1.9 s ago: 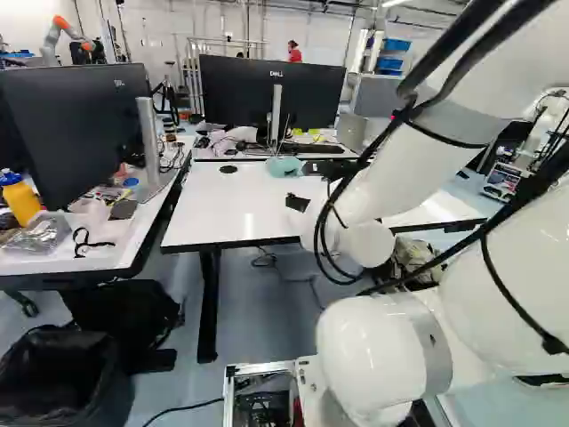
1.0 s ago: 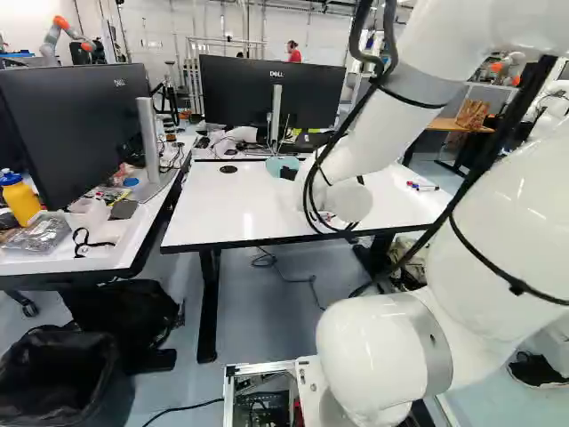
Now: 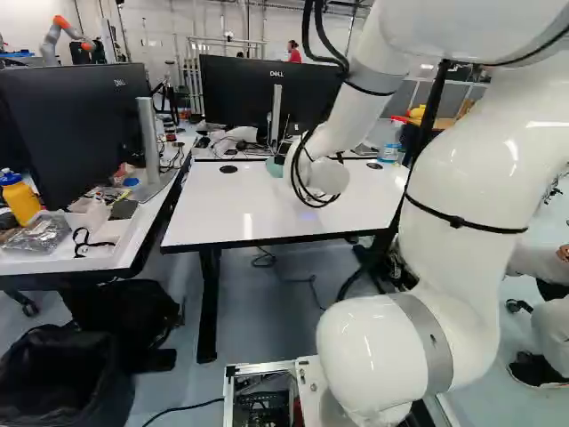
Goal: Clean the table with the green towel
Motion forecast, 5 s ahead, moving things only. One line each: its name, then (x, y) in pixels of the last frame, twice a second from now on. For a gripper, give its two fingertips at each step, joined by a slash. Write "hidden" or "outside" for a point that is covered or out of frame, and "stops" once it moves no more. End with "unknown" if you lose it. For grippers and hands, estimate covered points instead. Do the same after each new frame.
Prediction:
green towel: (285, 166) (285, 166) (285, 166) (285, 166) (285, 166) (285, 166) (285, 166) (286, 165) (292, 160) (303, 158) (313, 161)
robot's right gripper: (280, 157)/(313, 157) (279, 154)/(310, 154) (277, 156)/(307, 156) (276, 159)/(304, 159) (275, 163)/(302, 163) (275, 167)/(301, 168) (281, 168)/(294, 168) (284, 166)/(290, 166) (292, 160)/(298, 161) (304, 158)/(310, 158) (315, 161)/(321, 162)

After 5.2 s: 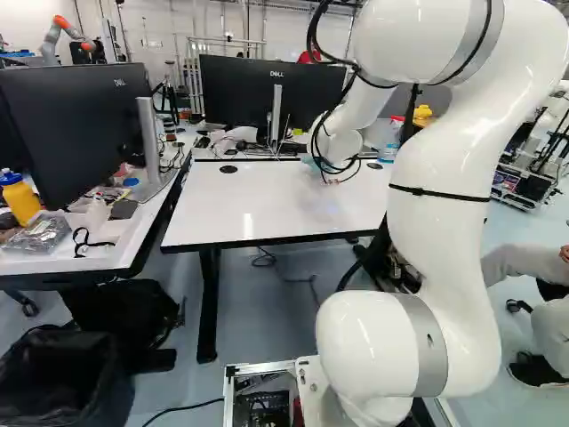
green towel: (317, 163) (317, 165) (318, 168) (318, 173) (317, 177) (317, 180) (319, 180) (326, 178) (321, 175) (315, 178) (317, 181)
robot's right gripper: (319, 162)/(325, 163) (320, 165)/(326, 165) (319, 169)/(325, 170) (319, 174)/(325, 174) (319, 178)/(325, 179) (319, 182)/(325, 183) (321, 184)/(327, 184) (327, 181)/(334, 182) (320, 177)/(326, 177) (314, 180)/(320, 180) (317, 185)/(323, 186)

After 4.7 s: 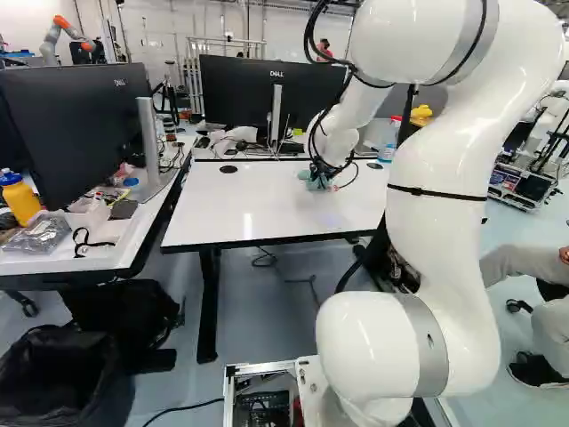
green towel: (314, 180) (319, 182) (321, 179) (319, 179) (315, 181) (311, 181) (304, 182) (298, 186) (297, 187) (301, 178) (310, 168)
robot's right gripper: (314, 182)/(321, 182) (320, 186)/(327, 186) (322, 181)/(328, 182) (315, 178)/(321, 178) (312, 182)/(318, 182) (313, 183)/(319, 183) (305, 181)/(311, 181) (298, 186)/(305, 186) (298, 187)/(304, 188) (303, 178)/(310, 178) (312, 168)/(319, 169)

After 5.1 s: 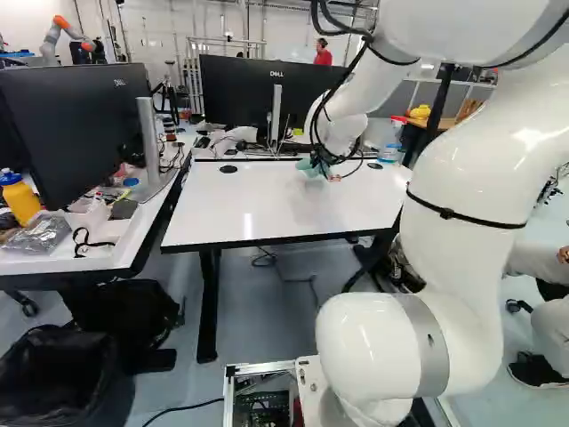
green towel: (312, 167) (322, 165) (328, 160) (334, 157) (338, 156) (335, 161) (334, 165) (334, 166) (335, 167) (339, 167) (340, 166)
robot's right gripper: (314, 168)/(320, 168) (323, 164)/(329, 165) (329, 161)/(335, 162) (334, 158)/(340, 158) (338, 155)/(343, 156) (334, 160)/(340, 160) (333, 166)/(338, 166) (333, 166)/(338, 167) (333, 168)/(338, 169) (340, 170)/(346, 170) (341, 166)/(347, 167)

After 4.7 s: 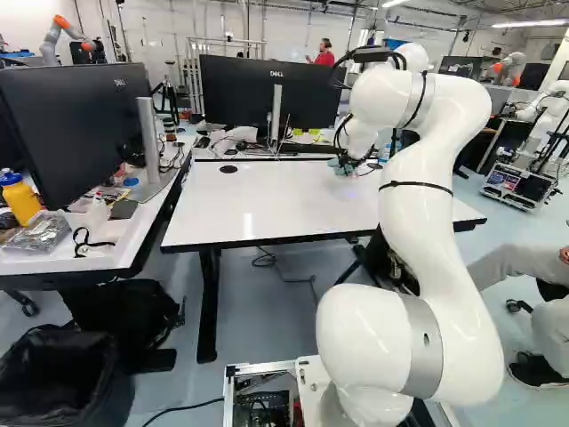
green towel: (342, 166) (338, 166) (333, 166) (331, 166) (336, 166) (339, 165) (334, 164) (331, 165) (330, 166) (329, 168) (329, 171)
robot's right gripper: (342, 168)/(348, 169) (338, 165)/(344, 166) (330, 165)/(335, 166) (330, 169)/(335, 169) (338, 170)/(344, 171) (339, 167)/(344, 167) (331, 165)/(336, 166) (330, 164)/(335, 165) (326, 161)/(332, 162) (327, 165)/(332, 166) (329, 170)/(335, 171)

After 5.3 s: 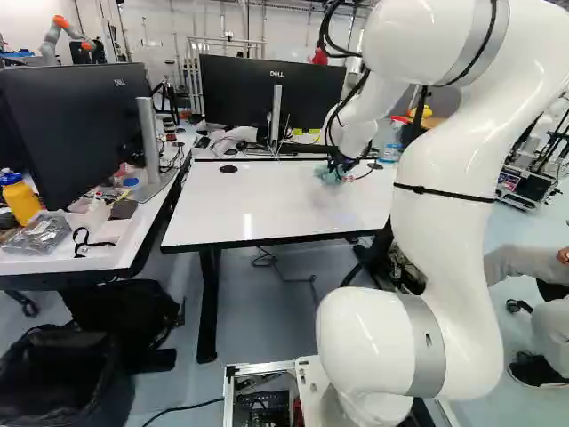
green towel: (331, 174) (331, 174) (326, 170) (316, 162) (307, 160) (298, 157) (293, 163) (294, 173) stops
robot's right gripper: (331, 173)/(337, 174) (331, 174)/(338, 175) (327, 169)/(333, 169) (317, 163)/(324, 164) (309, 159)/(315, 160) (298, 156)/(304, 157) (292, 156)/(299, 156) (284, 155)/(308, 155) (281, 156)/(310, 156) (281, 160)/(312, 161) (283, 165)/(315, 166)

